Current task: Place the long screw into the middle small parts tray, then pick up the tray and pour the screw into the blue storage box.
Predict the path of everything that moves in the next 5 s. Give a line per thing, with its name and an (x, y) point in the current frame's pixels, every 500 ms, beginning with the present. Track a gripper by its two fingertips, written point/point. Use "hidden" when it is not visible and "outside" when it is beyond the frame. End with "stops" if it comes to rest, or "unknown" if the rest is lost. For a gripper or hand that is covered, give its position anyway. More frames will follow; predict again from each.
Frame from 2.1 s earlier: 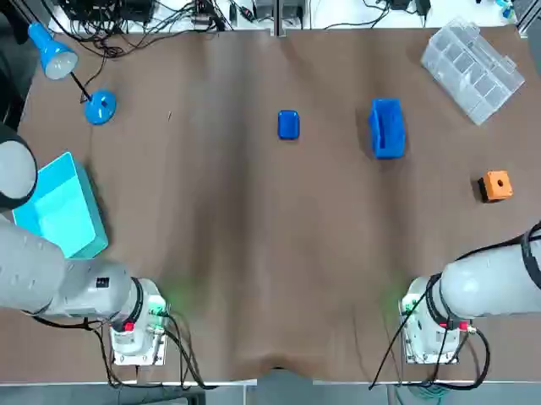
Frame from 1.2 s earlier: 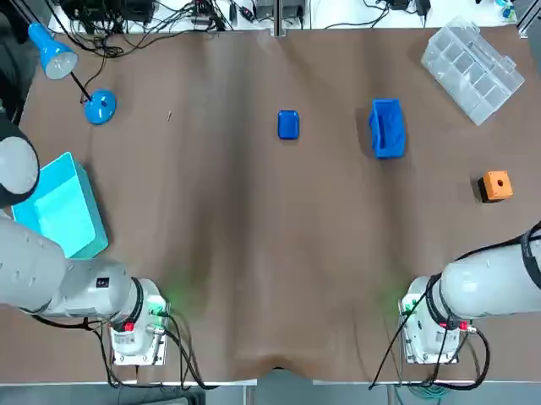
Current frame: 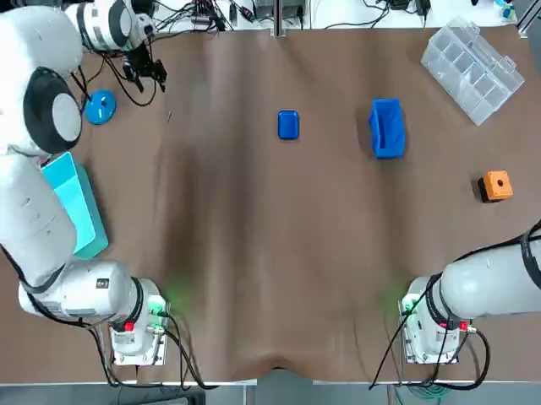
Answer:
long screw: (169, 116) (169, 116) (169, 116) (169, 116) (169, 116) (169, 116) (169, 116) (170, 113) (183, 92) (211, 85) (246, 89)
left gripper: (141, 91)/(164, 90) (148, 102)/(170, 102) (154, 109)/(172, 109) (158, 114)/(172, 114) (161, 117)/(172, 117) (162, 117)/(172, 117) (167, 117)/(170, 117) (168, 114)/(172, 114) (182, 93)/(185, 93) (209, 86)/(213, 86) (244, 89)/(248, 89)
right gripper: outside outside outside outside (462, 10)/(490, 13) (437, 21)/(465, 21) (413, 37)/(439, 35) (399, 42)/(423, 41) (388, 47)/(411, 49) (376, 51)/(397, 56) (361, 58)/(380, 63)

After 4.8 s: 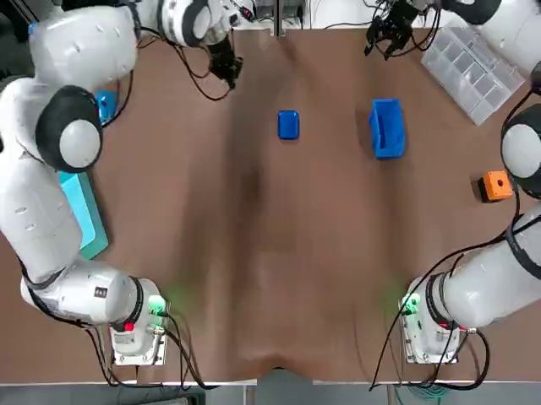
long screw: (232, 87) (266, 91) (280, 101) (284, 111) (288, 117) (292, 121) stops
left gripper: (231, 88)/(234, 88) (265, 92)/(268, 92) (279, 102)/(282, 102) (282, 111)/(285, 111) (278, 113)/(291, 111) (271, 105)/(292, 102) (239, 72)/(263, 69) (211, 46)/(237, 45) outside outside outside
right gripper: (366, 55)/(386, 59) (353, 64)/(372, 69) (341, 73)/(359, 80) (336, 82)/(353, 90) (330, 87)/(347, 95) (322, 93)/(336, 101) (308, 103)/(320, 111) (298, 113)/(308, 119) (295, 118)/(303, 125) (294, 122)/(301, 127) (295, 123)/(300, 128)

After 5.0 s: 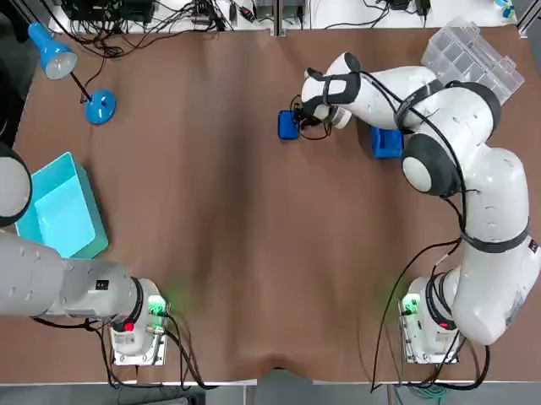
long screw: (294, 122) (294, 122) (293, 123) (292, 123) (292, 121) (294, 117) (300, 93) (320, 76) (349, 68) (381, 66) (395, 79)
small blue parts tray: (288, 125) (288, 125) (287, 125) (287, 125) (286, 123) (289, 119) (295, 95) (315, 77) (344, 70) (376, 67) (391, 80)
right gripper: (295, 123)/(300, 128) (296, 124)/(300, 127) (295, 124)/(299, 127) (294, 125)/(297, 127) (294, 123)/(297, 124) (298, 119)/(300, 120) (304, 95)/(306, 97) (324, 76)/(327, 78) (354, 68)/(356, 70) (386, 65)/(389, 67) (401, 78)/(404, 79)

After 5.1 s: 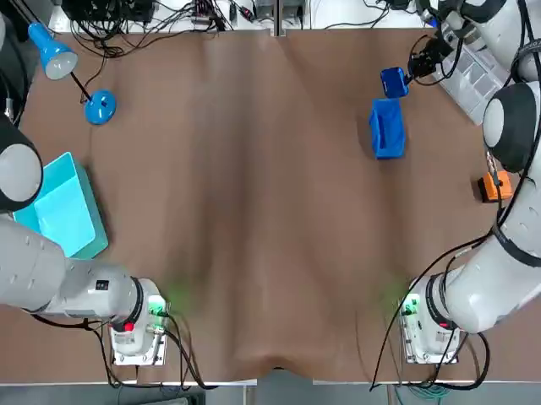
long screw: (398, 82) (409, 91) (414, 98) (417, 103) (417, 107) (414, 108) (411, 110) (406, 111) (402, 112) (400, 113) hidden
small blue parts tray: (394, 83) (404, 93) (410, 100) (413, 104) (413, 106) (412, 104) (412, 102) (409, 102) (406, 103) (402, 105) (398, 108)
right gripper: (404, 80)/(407, 82) (415, 86)/(417, 88) (420, 91)/(422, 92) (421, 93)/(424, 95) (420, 94)/(422, 96) (418, 92)/(420, 94) (416, 90)/(418, 91) (413, 89)/(415, 91) (409, 90)/(412, 92) (405, 93)/(407, 95) (401, 97)/(404, 99)

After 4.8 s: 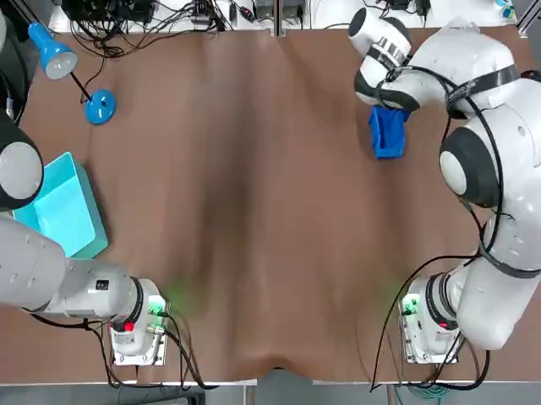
small blue parts tray: (399, 106) (396, 111) (398, 102) (369, 97) (314, 99) (278, 106) (268, 116) (269, 122) stops
right gripper: (402, 95)/(405, 97) (399, 100)/(402, 101) (401, 90)/(404, 92) (374, 85)/(377, 87) (322, 91)/(324, 93) (286, 101)/(289, 102) (277, 112)/(279, 114) (279, 111)/(283, 109) (285, 101)/(290, 93) (318, 64)/(322, 54) (366, 23)/(372, 16)

